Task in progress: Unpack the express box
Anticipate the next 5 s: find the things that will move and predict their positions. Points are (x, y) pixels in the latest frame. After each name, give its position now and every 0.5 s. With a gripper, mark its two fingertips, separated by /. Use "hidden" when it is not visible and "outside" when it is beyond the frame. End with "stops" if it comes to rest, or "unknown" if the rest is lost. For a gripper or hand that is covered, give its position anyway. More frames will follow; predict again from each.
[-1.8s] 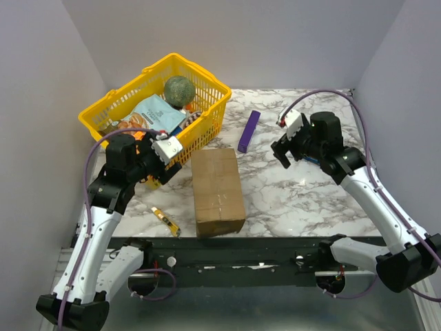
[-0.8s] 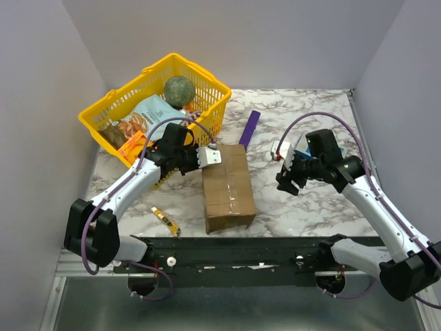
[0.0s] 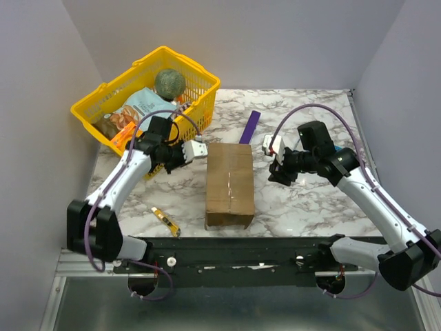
brown cardboard box: (230, 185) (232, 185) (243, 171) (244, 166) stops
yellow utility knife: (166, 221) (166, 221) (166, 221) (166, 221) (166, 221) (166, 221) hidden (188, 179) (216, 138) (221, 131) (230, 135)
robot's left gripper: (185, 165)/(185, 165) (196, 198)/(196, 198) (213, 170)/(213, 170) (190, 174)/(189, 186) (170, 212)/(162, 223) (172, 214)/(165, 223) (168, 220)/(168, 220) (186, 180)/(186, 180) (212, 140)/(212, 140) (220, 135)/(220, 135) (220, 128)/(227, 142)
robot's right gripper: (268, 178)/(271, 167) (253, 157)/(254, 154) (238, 132)/(240, 128) (243, 122)/(246, 119) (253, 129)/(265, 115) (256, 133)/(268, 119) (257, 133)/(270, 118) (249, 127)/(259, 112) (224, 141)/(230, 132) (223, 136)/(227, 131) (233, 134)/(233, 133)

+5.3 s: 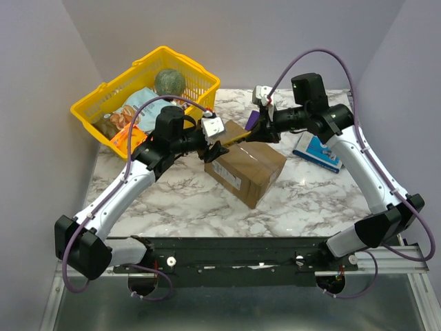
yellow utility knife: (238, 139) (243, 139) (247, 134) (258, 128) (260, 126) (262, 125) (262, 120) (260, 110) (239, 112) (233, 114) (229, 117)
robot's left gripper: (224, 135)/(230, 150) (233, 145)/(234, 149) (239, 145)/(239, 145) (252, 138)/(252, 138) (257, 135)/(257, 135) (259, 136)/(259, 136) (248, 120)/(254, 131) (206, 123)/(216, 129) (204, 131)/(214, 133) (209, 136)/(218, 138) (210, 136)/(218, 138)
robot's right gripper: (246, 137)/(246, 136) (246, 139)/(246, 138) (251, 135)/(255, 122) (260, 133)/(262, 118) (257, 134)/(258, 124) (257, 132)/(258, 127) (261, 118)/(262, 116) (255, 109)/(257, 108) (235, 110)/(237, 109) (228, 114)/(229, 113) (224, 116)/(225, 115)

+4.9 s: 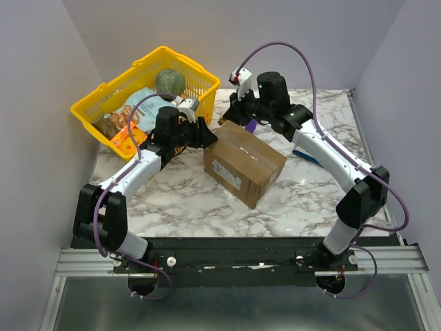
brown cardboard box: (244, 163) (244, 163) (244, 163) (244, 164) (247, 167) (249, 171) (250, 172) (253, 173) (254, 174) stops
yellow utility knife: (229, 117) (228, 118) (227, 120) (228, 122) (231, 124) (233, 126) (233, 126) (235, 128) (236, 129) (237, 132) (239, 134)
robot's left gripper: (210, 136)/(218, 138) (210, 136)/(218, 137) (210, 136)/(218, 137) (211, 136)/(218, 137) (213, 136)/(217, 137) (218, 137)/(219, 137) (218, 137)/(219, 137) (211, 137)/(211, 137) (235, 147)/(235, 147) stops
robot's right gripper: (224, 115)/(226, 114) (222, 117)/(223, 116) (222, 120)/(223, 119) (223, 121)/(224, 119) (226, 122)/(227, 121) (228, 125)/(229, 123) (229, 125)/(230, 124) (231, 126)/(232, 125) (232, 127)/(233, 126) (233, 130)/(234, 129) (234, 133)/(236, 131)

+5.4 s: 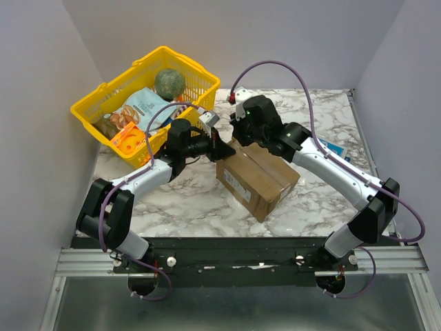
yellow utility knife: (240, 137) hidden hidden hidden hidden (280, 170) (279, 170) (278, 167) (278, 163) (284, 165) (288, 167)
robot's left gripper: (235, 150)/(235, 150) (236, 150)/(236, 150) (236, 150)/(236, 150) (235, 149)/(235, 149) (235, 149)/(235, 149) (235, 149)/(235, 149) (235, 149)/(236, 150) (246, 170)/(246, 182) (256, 174)/(254, 185) (259, 177)/(258, 184) (261, 177)/(260, 184)
robot's right gripper: (235, 134)/(236, 133) (244, 141)/(245, 140) (250, 146)/(252, 145) (259, 154)/(261, 152) (265, 161)/(266, 159) (274, 168)/(276, 167) (278, 174)/(280, 172) (272, 168)/(273, 167) (275, 164)/(277, 163) (281, 167)/(282, 165) (286, 170)/(288, 169)

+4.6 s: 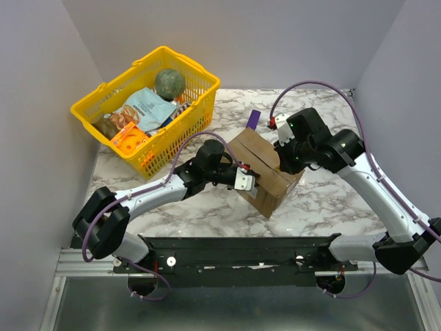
brown cardboard box: (263, 171) (264, 171) (264, 170) (262, 168) (259, 165) (256, 161) stops
yellow utility knife: (285, 165) (289, 167) (291, 167) (294, 166) (304, 168) (317, 172) (323, 159) (314, 155) (318, 154) (327, 144) (317, 153)
robot's left gripper: (259, 177)/(259, 184) (261, 176)/(260, 183) (262, 176)/(261, 183) (262, 173)/(261, 180) (260, 171)/(260, 177) (257, 166)/(258, 172) (253, 130)/(257, 140) (212, 135)/(218, 140) (208, 142)/(213, 148) (211, 159)/(215, 167) (247, 151)/(248, 170)
robot's right gripper: (282, 168)/(284, 166) (287, 170)/(289, 169) (293, 170)/(294, 168) (296, 169)/(297, 167) (302, 168)/(303, 167) (313, 173)/(315, 172) (323, 160)/(325, 160) (316, 156)/(317, 157) (318, 156)/(320, 156) (323, 145)/(324, 145) (318, 155)/(318, 155)

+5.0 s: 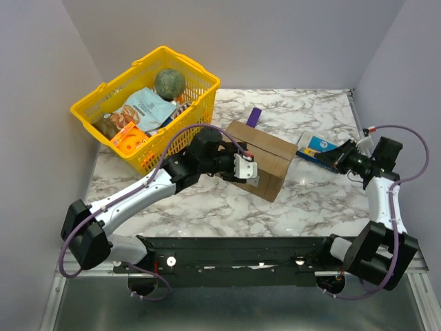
yellow utility knife: (316, 154) (317, 164) (317, 162) (317, 162) (322, 159) (320, 153) (317, 152) (317, 153) (316, 157) (316, 162) (315, 163)
robot's left gripper: (249, 152)/(249, 171) (265, 161)/(260, 177) (270, 159)/(266, 174) (271, 160)/(269, 173) (273, 158)/(272, 171) (276, 159)/(276, 172) stops
robot's right gripper: (317, 156)/(318, 157) (320, 167)/(320, 168) (320, 165)/(320, 166) (320, 165)/(320, 166) (322, 160)/(321, 161) (320, 153)/(319, 154) (317, 153)/(316, 155) (316, 154)/(316, 156) (315, 158)/(314, 160) (314, 162)/(314, 163) (313, 167)/(313, 168)

